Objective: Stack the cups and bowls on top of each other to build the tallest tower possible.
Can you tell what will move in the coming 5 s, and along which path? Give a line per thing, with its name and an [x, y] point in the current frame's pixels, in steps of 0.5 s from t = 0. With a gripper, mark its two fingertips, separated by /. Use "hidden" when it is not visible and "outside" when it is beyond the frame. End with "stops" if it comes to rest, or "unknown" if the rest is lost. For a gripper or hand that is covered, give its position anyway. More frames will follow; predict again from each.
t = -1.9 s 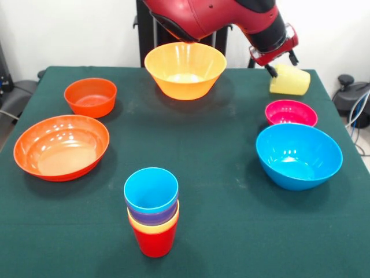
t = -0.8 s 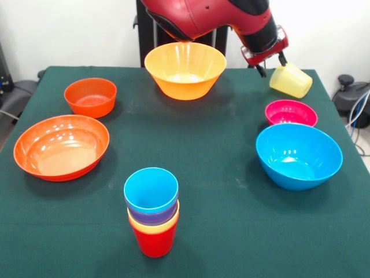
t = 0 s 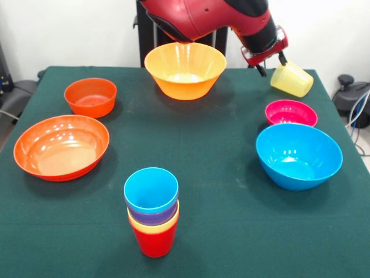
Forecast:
gripper: [285, 65]/[270, 73] [284, 64]/[270, 72] [284, 58]/[269, 66] [285, 52]/[270, 61] [288, 48]/[274, 57] [292, 50]/[278, 59] [292, 52]/[278, 61] [292, 54]/[278, 62] [294, 54]/[279, 63] [297, 56]/[282, 65] [298, 61]/[284, 70]

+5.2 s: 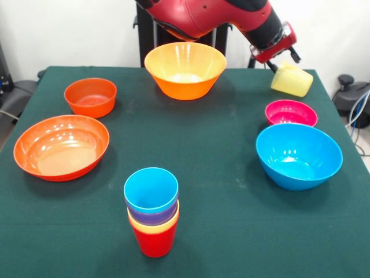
pale yellow ribbed cup: [292, 79] [292, 79] [292, 80] [292, 80] [293, 79] [293, 77] [290, 78] [287, 78] [281, 72] [276, 66] [271, 67]
gripper: [298, 62]/[284, 71] [298, 62]/[283, 71] [299, 65]/[284, 74] [300, 68]/[285, 78] [305, 69]/[304, 70] [307, 69]/[307, 69] [307, 72]/[307, 72] [307, 72]/[307, 72] [300, 67]/[300, 67] [297, 57]/[297, 57] [293, 61]/[293, 61]

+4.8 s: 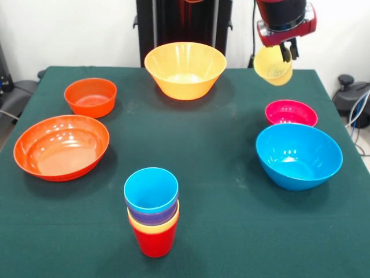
pale yellow ribbed cup: [273, 65] [267, 69] [248, 73] [219, 82] [187, 92] [170, 88] [158, 85] [150, 98] [134, 110] [125, 120] [126, 136]
gripper: [294, 60]/[294, 60] [287, 66]/[287, 66] [265, 71]/[265, 71] [235, 84]/[235, 84] [210, 90]/[210, 90] [198, 86]/[198, 86] [190, 85]/[190, 85] [184, 101]/[184, 101] [166, 112]/[166, 112] [160, 120]/[160, 120] [162, 140]/[162, 140]

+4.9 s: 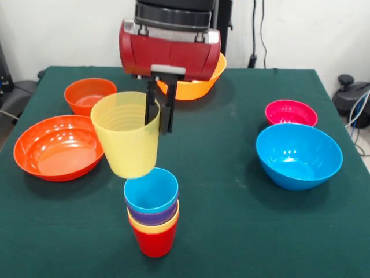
pale yellow ribbed cup: [126, 134] [127, 145] [128, 145] [130, 147] [131, 151] [139, 153] [145, 153] [147, 154] [149, 156] [151, 159] [153, 160]
gripper: [161, 131]/[161, 131] [162, 143]/[162, 143] [164, 143]/[164, 143] [166, 143]/[166, 143] [166, 148]/[166, 148] [174, 149]/[174, 149] [181, 149]/[181, 149] [182, 150]/[182, 150] [184, 152]/[184, 152] [187, 155]/[187, 155] [188, 155]/[188, 155]

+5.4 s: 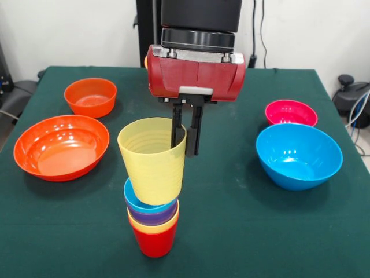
pale yellow ribbed cup: [153, 160] [153, 159] [153, 159] [147, 159] [139, 162] [142, 166] [147, 173] [148, 170] [146, 174] stops
gripper: [188, 155]/[188, 155] [186, 155]/[186, 155] [187, 155]/[187, 155] [184, 154]/[184, 154] [173, 154]/[173, 154] [183, 155]/[149, 153] [184, 155]/[150, 153] [184, 155]/[150, 153] [196, 154]/[162, 153] [204, 152]/[171, 151] [205, 150]/[171, 149]

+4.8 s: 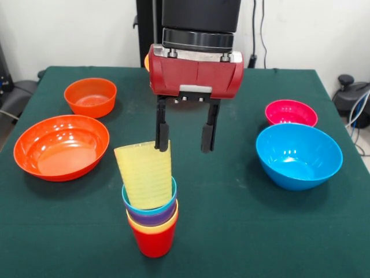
gripper: [205, 151]/[171, 149] [204, 147]/[171, 146] [204, 135]/[172, 133] [201, 128]/[169, 126] [183, 127]/[151, 125] [169, 128]/[138, 126] [171, 129]/[140, 126] [171, 129]/[140, 127] [172, 131]/[141, 129] [173, 139]/[142, 137] [177, 147]/[148, 146]

